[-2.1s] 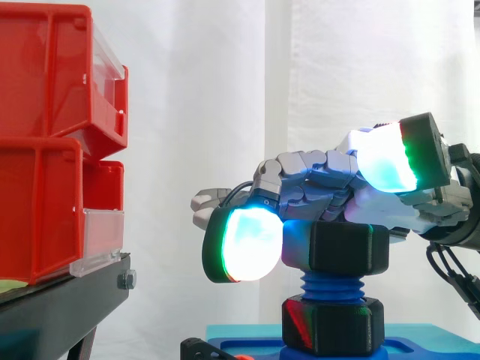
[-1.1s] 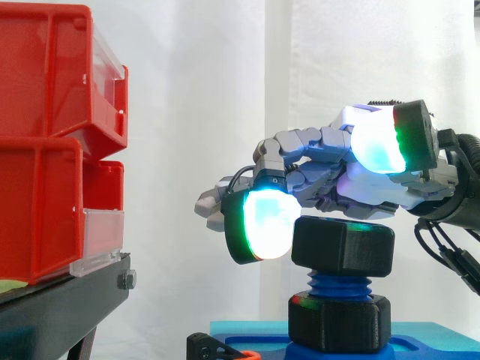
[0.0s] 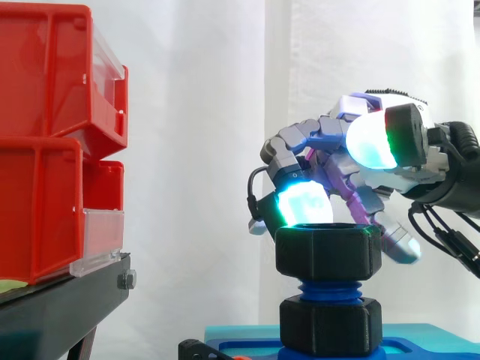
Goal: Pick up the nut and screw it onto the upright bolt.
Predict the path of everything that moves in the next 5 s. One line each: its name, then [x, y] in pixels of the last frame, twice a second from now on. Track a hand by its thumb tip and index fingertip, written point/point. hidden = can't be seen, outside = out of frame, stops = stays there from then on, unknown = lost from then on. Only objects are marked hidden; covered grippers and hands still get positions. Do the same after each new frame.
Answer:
five-fingered robot hand: [351, 141]/[317, 234] [342, 76]/[245, 157] [339, 53]/[210, 143] [351, 112]/[239, 212] [355, 133]/[274, 241] [355, 125]/[275, 233] [354, 112]/[267, 218] [353, 100]/[260, 203] [354, 110]/[262, 213] [356, 126]/[268, 229] [356, 136]/[281, 240]

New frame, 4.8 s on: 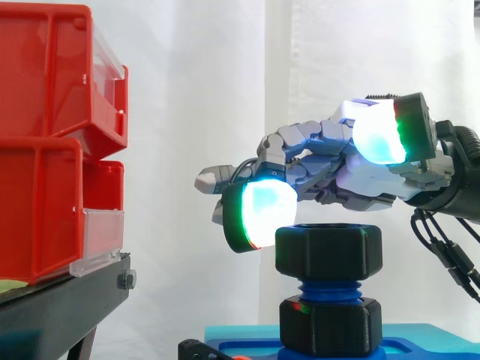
five-fingered robot hand: [357, 135]/[271, 238] [358, 146]/[294, 241] [361, 159]/[310, 242] [360, 155]/[318, 239] [352, 127]/[318, 216] [345, 68]/[247, 148] [348, 91]/[219, 163] [355, 132]/[214, 203] [364, 165]/[231, 246] [362, 163]/[257, 252] [364, 160]/[284, 255]

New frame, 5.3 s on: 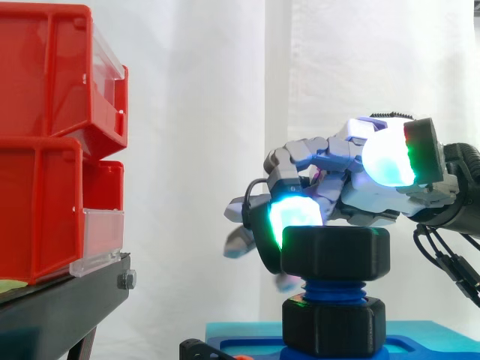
five-fingered robot hand: [366, 157]/[301, 255] [360, 131]/[295, 234] [351, 66]/[232, 155] [345, 88]/[212, 169] [348, 123]/[209, 204] [358, 149]/[222, 241] [359, 148]/[230, 244] [359, 145]/[233, 243] [357, 129]/[236, 236] [359, 124]/[241, 234] [361, 127]/[247, 242]

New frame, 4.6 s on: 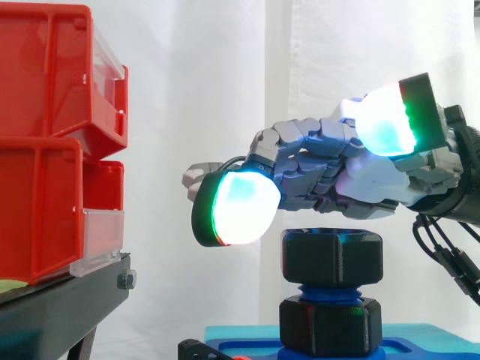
five-fingered robot hand: [359, 124]/[243, 236] [361, 128]/[247, 243] [364, 130]/[252, 245] [367, 136]/[257, 246] [369, 145]/[263, 247] [372, 155]/[268, 248] [374, 166]/[281, 255] [376, 173]/[320, 259] [372, 145]/[295, 243] [358, 82]/[253, 186] [349, 84]/[239, 199]

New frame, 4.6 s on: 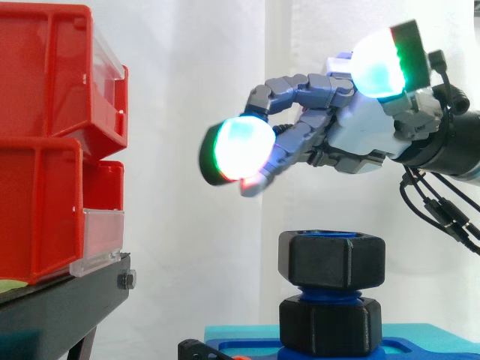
five-fingered robot hand: [355, 67]/[245, 173] [347, 88]/[237, 205] [339, 109]/[230, 237] [339, 116]/[243, 255] [345, 115]/[269, 259] [350, 120]/[284, 248] [352, 126]/[284, 241] [350, 116]/[262, 225] [348, 106]/[240, 208] [349, 105]/[228, 203] [352, 115]/[233, 215]

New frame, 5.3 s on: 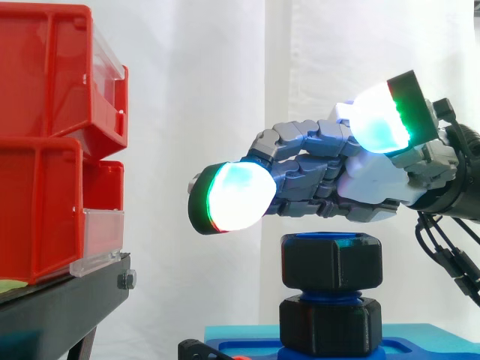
five-fingered robot hand: [354, 121]/[235, 222] [353, 130]/[242, 233] [352, 139]/[248, 245] [353, 146]/[252, 252] [354, 152]/[255, 258] [355, 158]/[257, 263] [354, 158]/[272, 263] [353, 159]/[283, 265] [355, 153]/[305, 259] [359, 140]/[335, 247] [350, 79]/[303, 189]

